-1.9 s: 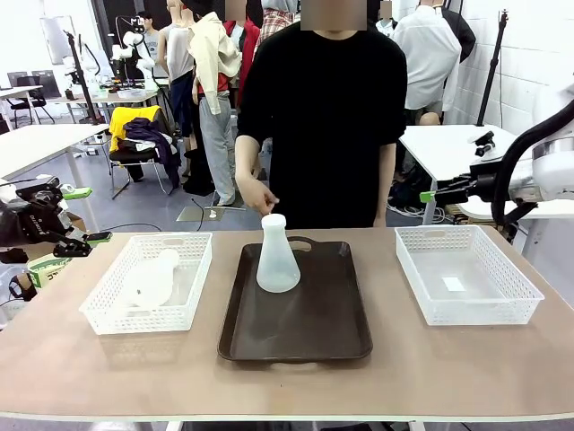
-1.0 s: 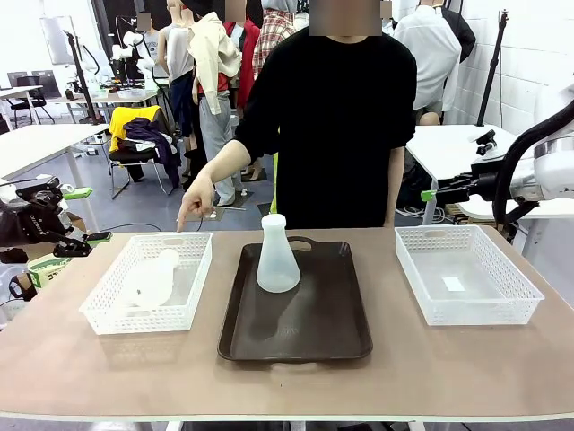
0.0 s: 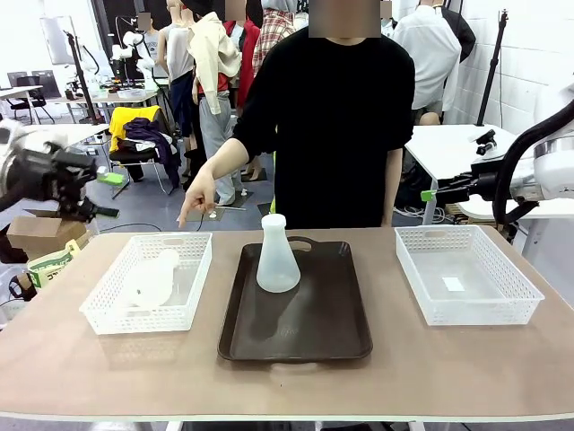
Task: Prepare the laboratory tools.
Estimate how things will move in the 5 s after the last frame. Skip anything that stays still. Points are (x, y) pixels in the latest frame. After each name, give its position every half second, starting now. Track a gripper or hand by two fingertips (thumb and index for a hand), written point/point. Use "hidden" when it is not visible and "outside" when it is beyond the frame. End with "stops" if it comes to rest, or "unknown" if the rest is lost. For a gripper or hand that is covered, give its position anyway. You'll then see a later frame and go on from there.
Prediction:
translucent plastic conical flask: (152, 280) (152, 280) (152, 280) (152, 280) (152, 280) (150, 279) (150, 280) (151, 281) (151, 281) (148, 271) (136, 247)
hand on the left: (211, 213)/(179, 226) (212, 212)/(181, 226) (214, 210)/(186, 224) (216, 210)/(189, 225) (218, 209)/(190, 224) (219, 204)/(192, 221) (241, 201)/(226, 213) (264, 213)/(253, 221) (270, 228)/(258, 233) (270, 232)/(259, 238) (271, 233)/(261, 238)
hand on the right: (382, 233)/(386, 242) (381, 233)/(385, 242) (381, 233)/(385, 242) (380, 233)/(384, 242) (379, 232)/(383, 241) (378, 231)/(381, 240) (379, 231)/(382, 240) (380, 231)/(383, 240) (380, 232)/(384, 241) (381, 231)/(386, 240) (374, 216)/(378, 225)
robot's left gripper: (119, 183)/(117, 215) (165, 203)/(136, 219) (178, 241)/(144, 247) (182, 255)/(149, 257) (178, 260)/(146, 261) (179, 264)/(155, 264) (179, 267)/(161, 267) (179, 267)/(162, 267) (179, 267)/(162, 267) (181, 262)/(163, 262) (165, 220)/(145, 219)

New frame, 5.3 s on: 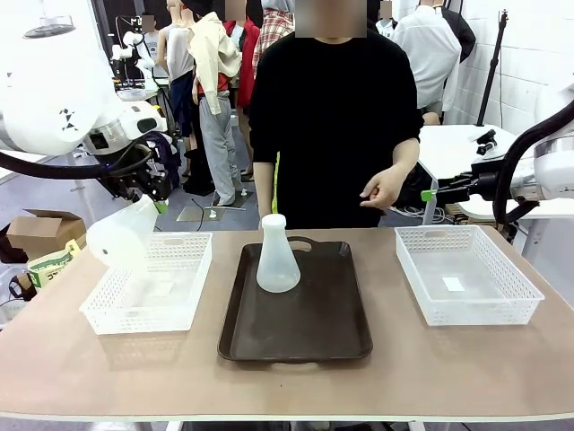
translucent plastic conical flask: (124, 233) (126, 232) (129, 230) (183, 213) (236, 197) (238, 200) (260, 216) (282, 256) (293, 274) (300, 278) (301, 289)
hand on the right: (361, 196)/(361, 205) (346, 204)/(346, 223) (330, 212)/(331, 241) (331, 213)/(332, 243) (333, 212)/(335, 242) (333, 212)/(334, 243) (331, 212)/(332, 244) (330, 212)/(331, 244) (333, 211)/(334, 242) stops
robot's left gripper: (162, 210)/(141, 208) (162, 208)/(142, 206) (162, 208)/(142, 206) (224, 169)/(207, 166) (275, 164)/(264, 158) (271, 166)/(262, 159) (289, 177)/(281, 169) (317, 236)/(314, 221) (313, 246)/(310, 231) (317, 252)/(315, 238) (319, 263)/(316, 249)

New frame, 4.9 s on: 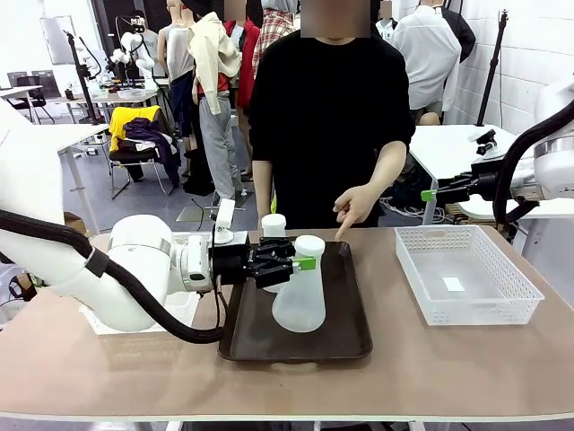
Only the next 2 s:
hand on the right: (335, 209)/(336, 240) (338, 208)/(339, 238) (346, 208)/(346, 229) (363, 217)/(365, 224) (379, 225)/(384, 235)
robot's left gripper: (319, 262)/(316, 248) (319, 267)/(316, 254) (314, 275)/(309, 254) (303, 291)/(301, 264) (302, 291)/(300, 264)

